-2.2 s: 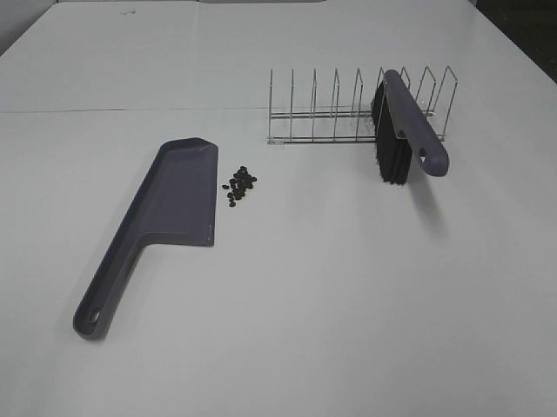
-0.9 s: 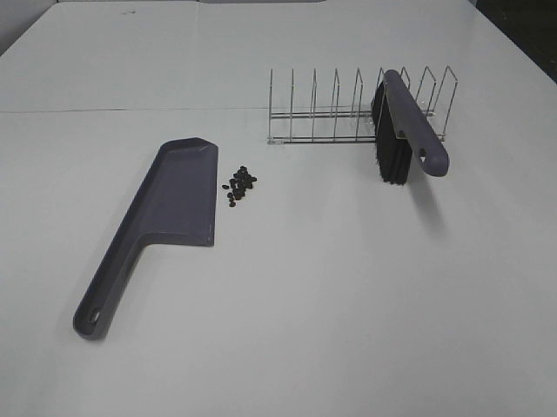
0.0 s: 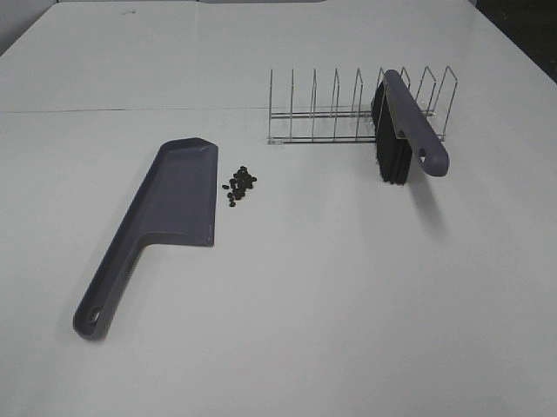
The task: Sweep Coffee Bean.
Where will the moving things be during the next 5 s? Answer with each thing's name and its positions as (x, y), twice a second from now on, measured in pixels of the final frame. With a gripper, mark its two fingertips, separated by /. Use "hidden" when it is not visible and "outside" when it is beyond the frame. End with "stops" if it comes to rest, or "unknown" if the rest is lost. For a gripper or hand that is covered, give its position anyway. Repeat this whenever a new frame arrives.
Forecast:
left gripper: outside outside outside outside outside outside (5, 186)/(24, 184) (48, 223)/(116, 225) (75, 264)/(141, 270) (83, 277)/(139, 283) (93, 276)/(130, 281)

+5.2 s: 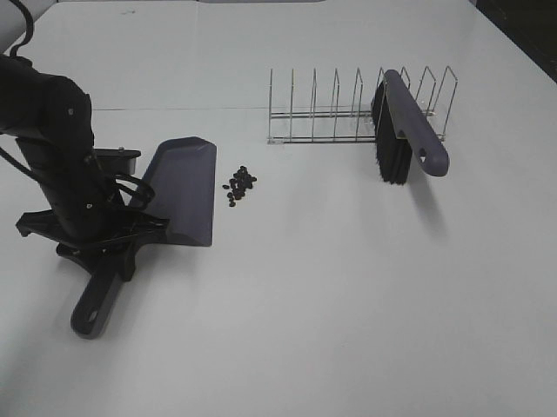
grey-purple dustpan: (156, 221) (150, 196) stops
left gripper: (97, 275)/(127, 280) (89, 251)/(123, 255) (89, 251)/(123, 255) (89, 251)/(123, 255) (89, 250)/(123, 255) (89, 249)/(124, 253) stops
right gripper: outside outside outside outside outside (462, 33)/(524, 46) (424, 63)/(476, 69) (393, 89)/(436, 89) (388, 97)/(429, 100) (387, 109)/(424, 112) (390, 119)/(422, 120)

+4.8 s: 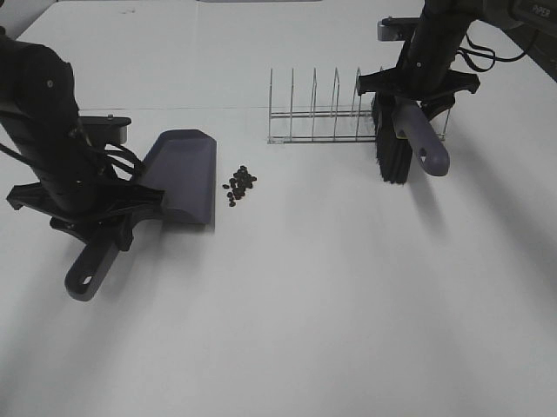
grey-purple dustpan: (151, 199) (151, 199) (151, 198) (154, 198) (164, 201) (167, 214) (172, 213) stops
grey-purple hand brush with black bristles: (406, 129) (411, 129) (427, 92) (431, 56) (374, 70) (352, 149) (313, 195) (260, 202) (269, 186) (291, 188) (263, 214)
pile of dark coffee beans: (239, 184) (239, 184) (239, 184) (239, 184) (239, 184) (239, 184) (239, 185) (208, 192) (192, 196) (191, 196) (186, 195)
left gripper: (91, 246)/(125, 250) (91, 246)/(125, 250) (90, 245)/(124, 249) (92, 244)/(126, 249) (105, 248)/(140, 253) (108, 269)/(141, 273) (113, 268)/(146, 272) stops
right gripper: (390, 118)/(424, 122) (391, 121)/(419, 119) (403, 84)/(432, 79) (402, 50)/(433, 43) (340, 63)/(372, 56) (319, 145)/(349, 137) (283, 189)/(308, 181) (233, 196)/(260, 189) (240, 180)/(267, 172) (259, 181)/(286, 172) (233, 202)/(261, 194)

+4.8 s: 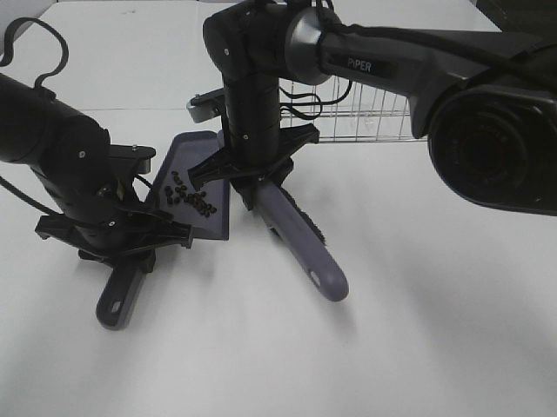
grey-purple hand brush with black bristles: (281, 219) (235, 207) (266, 165) (327, 99) (426, 102) (475, 121) (456, 139) (438, 157) (426, 154) (415, 140) (410, 137)
pile of dark coffee beans: (191, 196) (180, 194) stops
right gripper: (250, 208)/(278, 200) (207, 192)/(237, 185) (234, 152)/(263, 145) (289, 77)/(320, 70) (391, 82)/(424, 76) (444, 105)/(478, 100) (429, 124)/(460, 120) (413, 144)/(443, 139) (403, 142)/(432, 139) (395, 128)/(422, 125) (391, 123)/(418, 121)

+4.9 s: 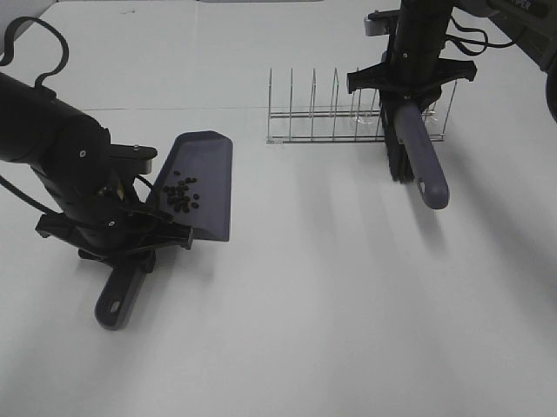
grey-purple dustpan: (173, 214) (173, 214) (172, 215) (172, 215) (172, 215) (181, 217) (204, 210) (199, 217) stops
grey-purple hand brush with black bristles: (411, 136) (406, 139) (393, 135) stops
pile of dark coffee beans: (181, 194) (181, 194) (179, 196) (179, 196) (179, 196) (186, 198) (208, 192) (204, 198) stops
left gripper: (115, 268)/(149, 272) (115, 269)/(149, 272) (114, 270)/(148, 274) (114, 270)/(148, 274) (113, 270)/(147, 275) (125, 272)/(159, 276) (147, 265)/(183, 268) (139, 269)/(192, 272) (104, 215)/(172, 217) (0, 189)/(21, 190) outside
right gripper: (392, 123)/(419, 120) (388, 125)/(417, 123) (370, 123)/(422, 117) (368, 105)/(421, 100) (374, 22)/(434, 23) (395, 65)/(464, 58) (426, 101)/(503, 93) (461, 128)/(545, 120) (499, 182)/(555, 175) outside outside

